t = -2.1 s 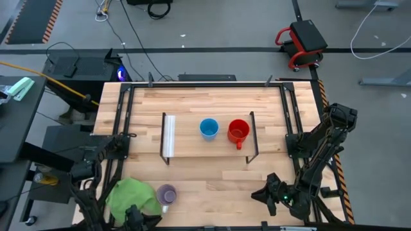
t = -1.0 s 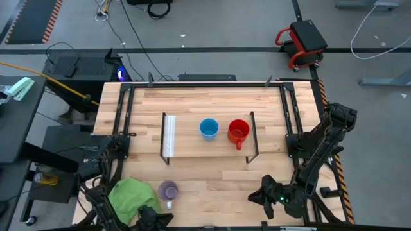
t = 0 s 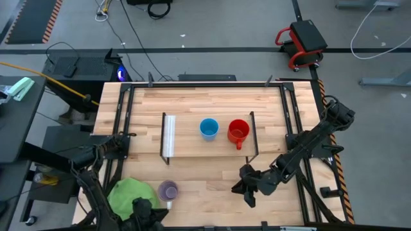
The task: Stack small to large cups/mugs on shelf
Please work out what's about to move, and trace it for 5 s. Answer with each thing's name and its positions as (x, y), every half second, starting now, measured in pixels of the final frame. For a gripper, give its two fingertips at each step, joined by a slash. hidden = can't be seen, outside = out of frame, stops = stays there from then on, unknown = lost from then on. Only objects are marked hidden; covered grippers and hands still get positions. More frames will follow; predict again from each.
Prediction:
robot's left gripper: (168, 210)/(169, 211) (175, 199)/(177, 200) (172, 198)/(174, 199) (158, 188)/(160, 189) (158, 183)/(162, 185) (156, 190)/(160, 191) (159, 187)/(163, 188) stops
robot's right gripper: (232, 192)/(232, 190) (229, 192)/(229, 190) (228, 193)/(228, 191) (231, 196)/(231, 194) (234, 199)/(233, 196) stops

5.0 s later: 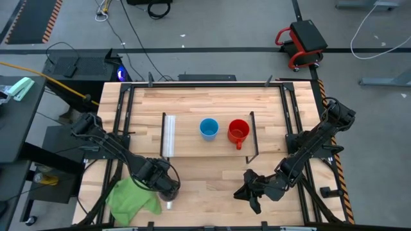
purple mug with white handle: (168, 192) (168, 192) (175, 190) (175, 179) (179, 157) (183, 142) (184, 133) (181, 133) stops
robot's left gripper: (162, 185)/(164, 186) (162, 186)/(164, 187) (165, 185)/(165, 185) (165, 174)/(165, 174) (171, 150)/(172, 150) (175, 128)/(175, 128) (175, 123)/(175, 123) (172, 128)/(172, 129) (171, 128)/(172, 128) (169, 127)/(172, 128) (168, 123)/(171, 125)

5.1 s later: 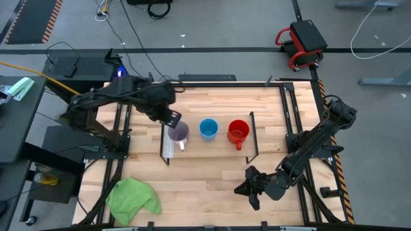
robot's left gripper: (168, 120)/(171, 122) (161, 110)/(163, 112) (159, 121)/(160, 124) (152, 129)/(154, 132) (143, 142)/(144, 146) (134, 139)/(134, 143) (126, 124)/(125, 127) (123, 114)/(122, 117) (75, 158)/(68, 161) (84, 143)/(79, 146) (100, 135)/(96, 138)
robot's right gripper: (234, 192)/(234, 191) (249, 186)/(248, 184) (272, 166)/(271, 165) (288, 177)/(286, 175) (307, 176)/(304, 175) (320, 163)/(317, 162) (306, 142)/(303, 141) (300, 136)/(297, 135) (299, 136)/(297, 135) (313, 131)/(311, 130) (290, 121)/(288, 120)

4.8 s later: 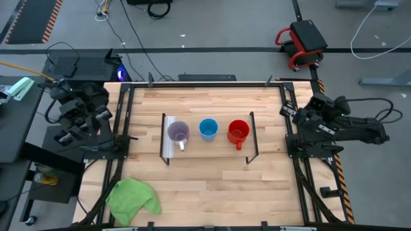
robot's left gripper: (94, 139)/(90, 142) (101, 146)/(97, 149) (95, 160)/(91, 162) (102, 171)/(97, 173) (112, 175)/(107, 178) (118, 179)/(113, 181) (123, 186)/(119, 188) (126, 188)/(123, 190) stops
robot's right gripper: (302, 126)/(300, 125) (288, 112)/(285, 111) (297, 120)/(295, 119) (284, 130)/(283, 129) (288, 135)/(286, 134) (284, 138)/(282, 137) (284, 149)/(283, 148) (275, 156)/(274, 155) (277, 159)/(276, 157) (271, 141)/(270, 140) (292, 135)/(291, 133)

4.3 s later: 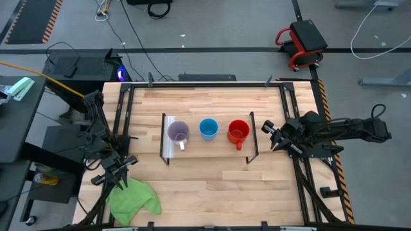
robot's right gripper: (272, 150)/(271, 149) (284, 136)/(282, 135) (301, 132)/(300, 130) (307, 130)/(306, 128) (317, 134)/(316, 131) (300, 131)/(299, 129) (270, 126)/(270, 124) (260, 121)/(260, 120) (258, 124)/(258, 122) stops

